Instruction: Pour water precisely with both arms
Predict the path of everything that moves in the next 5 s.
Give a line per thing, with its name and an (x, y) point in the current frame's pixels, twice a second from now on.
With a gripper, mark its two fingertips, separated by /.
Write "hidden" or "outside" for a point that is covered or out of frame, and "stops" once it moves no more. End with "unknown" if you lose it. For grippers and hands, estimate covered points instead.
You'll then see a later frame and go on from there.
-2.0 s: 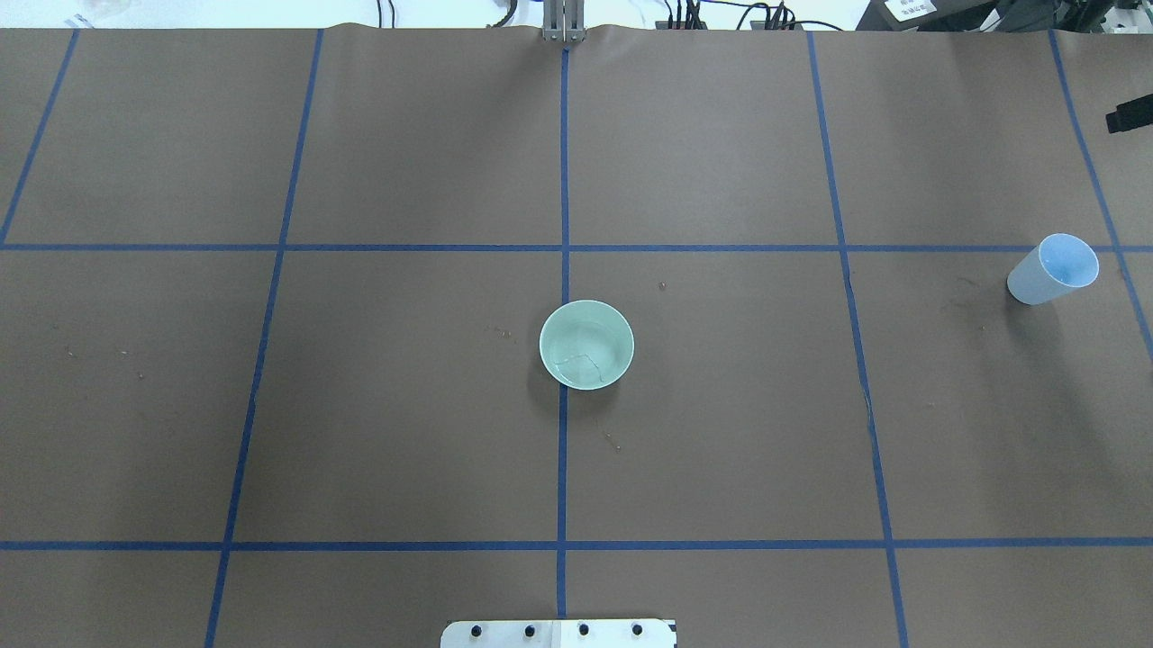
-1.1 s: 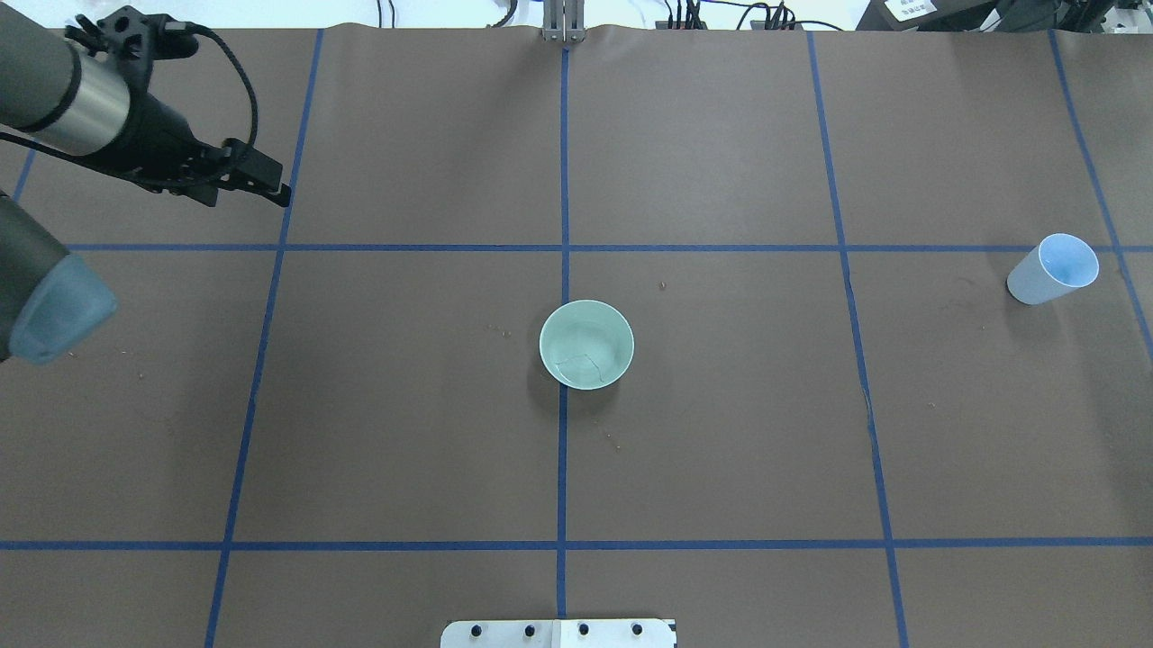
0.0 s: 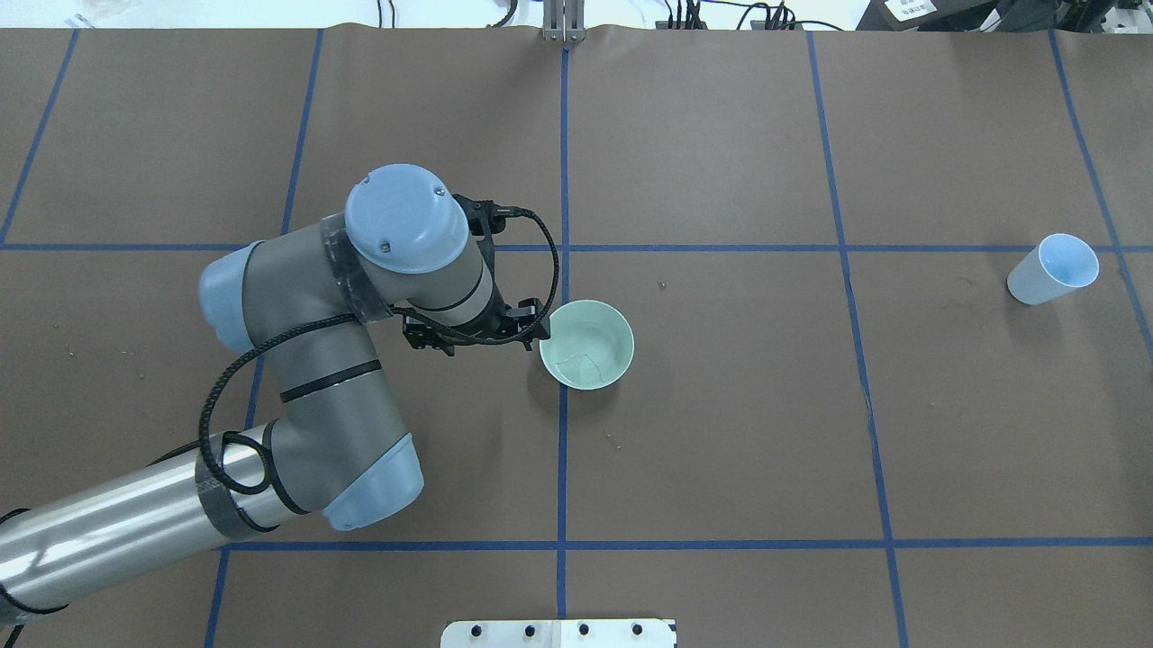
pale green bowl: (587, 344) (587, 344) (584, 343) (580, 341) (582, 332) (586, 321) (551, 303) (409, 276) (239, 271) (122, 282) (96, 282)
robot's left gripper: (453, 346)/(524, 342) (489, 343)/(553, 336) (501, 347)/(556, 341) (522, 346)/(545, 344) (542, 347)/(543, 347) (550, 339)/(551, 339) (519, 304)/(521, 304) (354, 269)/(355, 269) (166, 260)/(167, 260) (55, 281)/(57, 282) (14, 298)/(15, 298)

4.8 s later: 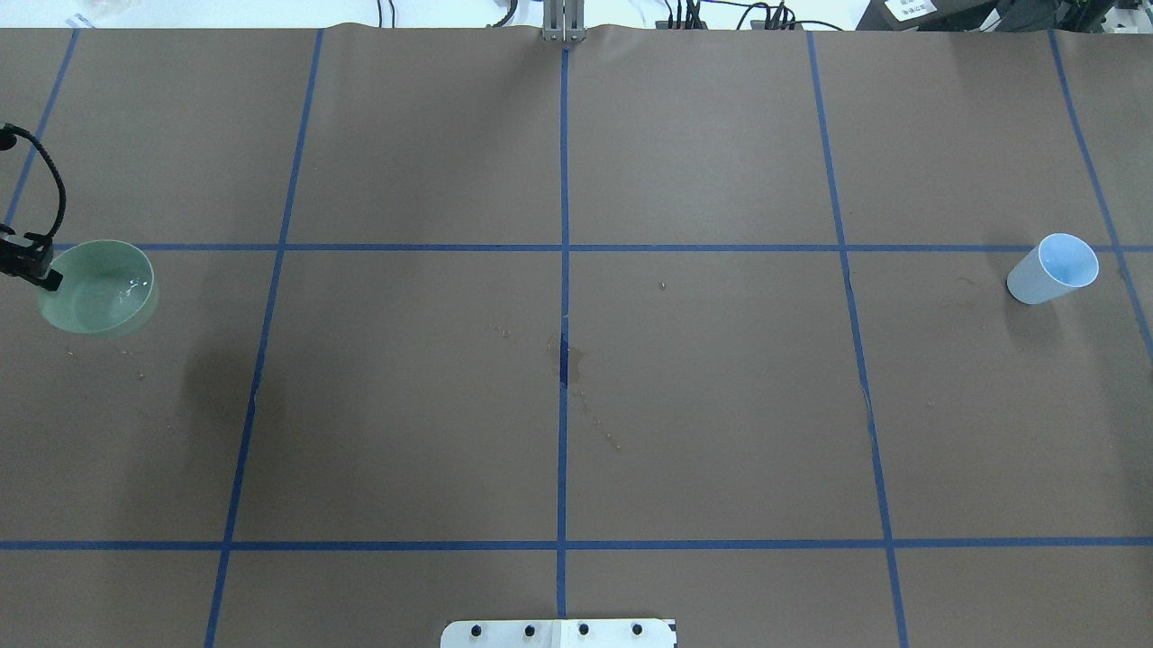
pale green bowl: (97, 288) (94, 275) (106, 258) (136, 258) (148, 268) stops
robot's left gripper: (25, 292)/(26, 292) (20, 293)/(21, 293) (61, 261)/(62, 261) (97, 259)/(102, 258) (114, 264)/(129, 262) (90, 254)/(133, 247) outside outside outside outside outside

